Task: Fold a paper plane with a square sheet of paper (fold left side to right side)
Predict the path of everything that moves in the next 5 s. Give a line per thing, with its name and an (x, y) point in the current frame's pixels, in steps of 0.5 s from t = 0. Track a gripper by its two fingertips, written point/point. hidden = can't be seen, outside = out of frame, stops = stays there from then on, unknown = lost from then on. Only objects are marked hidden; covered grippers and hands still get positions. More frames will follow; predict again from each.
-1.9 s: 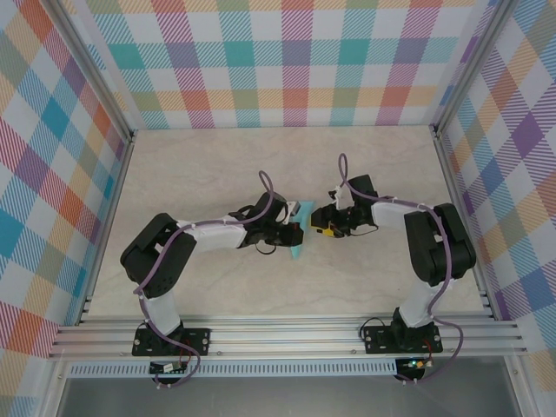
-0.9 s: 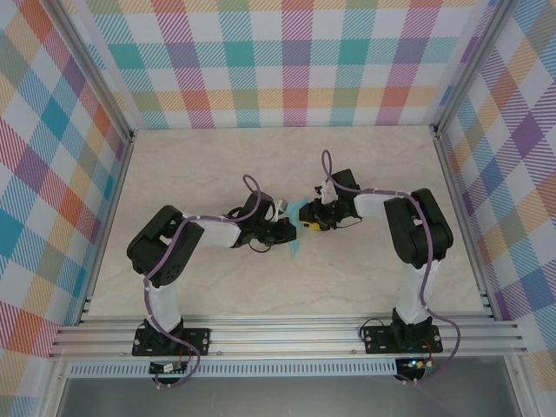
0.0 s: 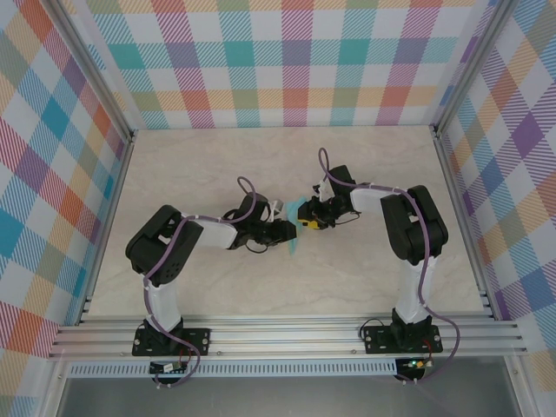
robot's left gripper: (291, 236)/(297, 234) (279, 217)/(288, 212) (285, 221)/(291, 217) (291, 216)/(291, 216) stops
robot's right gripper: (296, 221)/(303, 224) (296, 221)/(303, 224) (296, 221)/(303, 225) (296, 221)/(303, 225) (296, 221)/(303, 225) (296, 221)/(303, 225) (297, 221)/(301, 223) (294, 210)/(296, 211) stops

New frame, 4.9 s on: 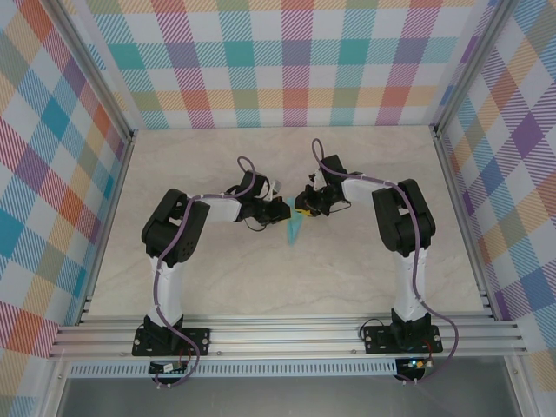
robot's left gripper: (290, 216)/(290, 216) (281, 216)/(286, 215) (304, 231)/(310, 230) (299, 236)/(305, 235) (299, 238)/(304, 237) (299, 240)/(299, 240) stops
robot's right gripper: (295, 209)/(298, 211) (296, 210)/(299, 211) (295, 210)/(298, 212) (295, 210)/(298, 212) (295, 210)/(298, 212) (300, 214)/(300, 214) (295, 225)/(295, 225) (296, 219)/(296, 219) (298, 213)/(298, 213) (305, 196)/(307, 197) (311, 194)/(312, 194)

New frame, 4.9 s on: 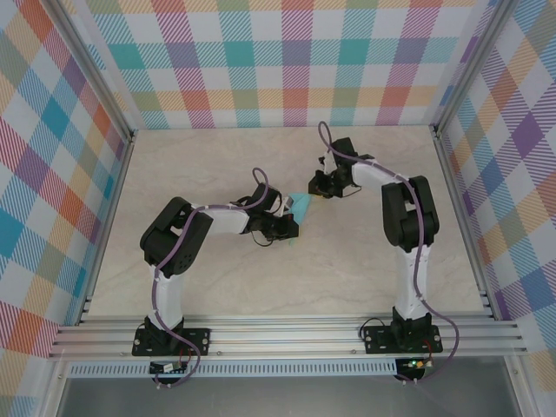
robot's left gripper: (299, 236)/(299, 236) (299, 236)/(299, 236) (299, 236)/(299, 236) (299, 236)/(299, 236) (299, 236)/(299, 236) (299, 237)/(299, 237) (296, 242)/(296, 242) (293, 248)/(293, 248) (290, 253)/(290, 253) (286, 262)/(286, 262) (271, 231)/(279, 231)
robot's right gripper: (309, 193)/(311, 194) (298, 213)/(300, 213) (302, 202)/(303, 202) (306, 195)/(308, 195) (315, 181)/(319, 182) (297, 208)/(300, 209) (298, 210)/(301, 211) (298, 211)/(300, 212) (297, 212)/(299, 213) (296, 210)/(299, 211) (302, 178)/(317, 181)

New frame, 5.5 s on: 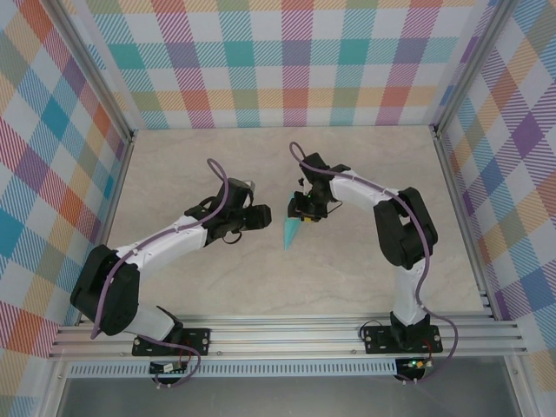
teal paper plane: (295, 215) (279, 210) (287, 219) (295, 227) (296, 224) (298, 202) (305, 188) (310, 186) stops
robot's left gripper: (252, 217)/(267, 215) (247, 214)/(263, 212) (240, 212)/(258, 211) (232, 210)/(258, 207) (232, 210)/(258, 207) (230, 210)/(257, 207) (227, 213)/(257, 209) (229, 215)/(258, 212) (229, 215)/(259, 212) (200, 203)/(230, 196) (169, 196)/(203, 191)
robot's right gripper: (292, 217)/(302, 219) (291, 211)/(291, 211) (307, 225)/(317, 228) (290, 236)/(310, 233) (290, 237)/(303, 235) (297, 226)/(297, 226) (309, 186)/(309, 186) (309, 194)/(314, 193) (304, 193)/(321, 192) (333, 186)/(365, 184) (378, 211)/(409, 216)

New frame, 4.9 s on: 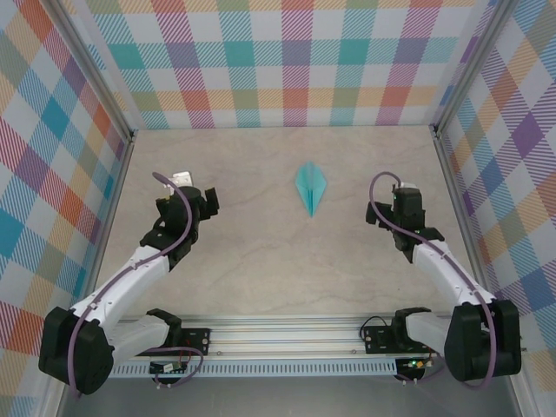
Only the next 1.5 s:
robot's left gripper: (172, 197)/(206, 191) (170, 210)/(201, 207) stops
robot's right gripper: (374, 207)/(406, 212) (371, 203)/(400, 204) (366, 202)/(394, 202) (365, 201)/(393, 201)

